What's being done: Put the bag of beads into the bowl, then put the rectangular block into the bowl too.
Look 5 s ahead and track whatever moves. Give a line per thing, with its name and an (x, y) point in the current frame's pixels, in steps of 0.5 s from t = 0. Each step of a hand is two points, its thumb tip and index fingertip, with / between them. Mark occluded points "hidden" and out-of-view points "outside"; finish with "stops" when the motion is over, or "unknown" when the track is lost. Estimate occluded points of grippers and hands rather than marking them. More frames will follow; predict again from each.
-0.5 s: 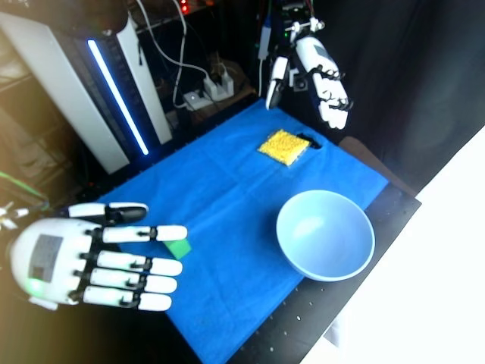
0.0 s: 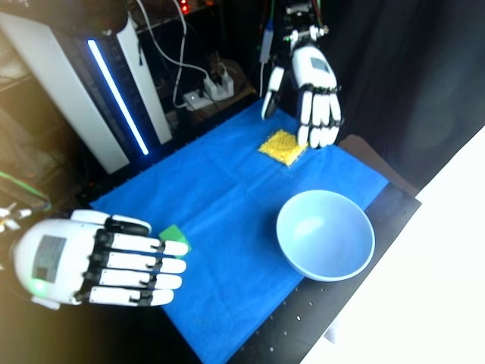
bag of yellow beads: (283, 147) (283, 146) (283, 144) (285, 134) (315, 146) (321, 185) (316, 233) (315, 243) stops
left robot hand: (149, 229)/(186, 248) (150, 229)/(187, 246) (150, 228)/(189, 245) (150, 228)/(189, 244) (152, 231)/(190, 248) (159, 234)/(195, 251) (161, 234)/(197, 249) (164, 209)/(204, 224) (165, 211)/(202, 225) (166, 221)/(198, 233) (167, 232)/(193, 241)
right robot hand: (264, 118)/(302, 145) (268, 125)/(296, 149) (272, 133)/(290, 152) (278, 124)/(288, 143) (307, 135)/(322, 159) (313, 174)/(329, 197) (298, 193)/(349, 243) (287, 139)/(341, 169) (277, 116)/(334, 131) (268, 106)/(330, 110) (258, 95)/(325, 88)

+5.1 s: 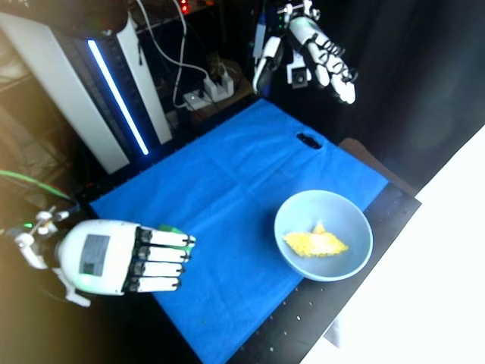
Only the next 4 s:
bag of yellow beads: (315, 243) (315, 243) (315, 243) hidden hidden (318, 253) stops
green rectangular block: (175, 240) (187, 226) (194, 218) hidden hidden (320, 221) stops
left robot hand: (167, 234)/(192, 243) (179, 220)/(205, 225) (210, 210)/(240, 210) (268, 205)/(310, 201) (326, 199)/(380, 191) (274, 155)/(357, 140) (171, 166)/(224, 158) (125, 170)/(114, 194) (111, 129)/(79, 113)
right robot hand: (256, 93)/(324, 84) (258, 95)/(325, 91) (258, 97)/(325, 97) (257, 100)/(325, 103) (256, 103)/(324, 108) (254, 99)/(322, 103) (244, 84)/(317, 87) (248, 56)/(347, 74) (255, 21)/(372, 29)

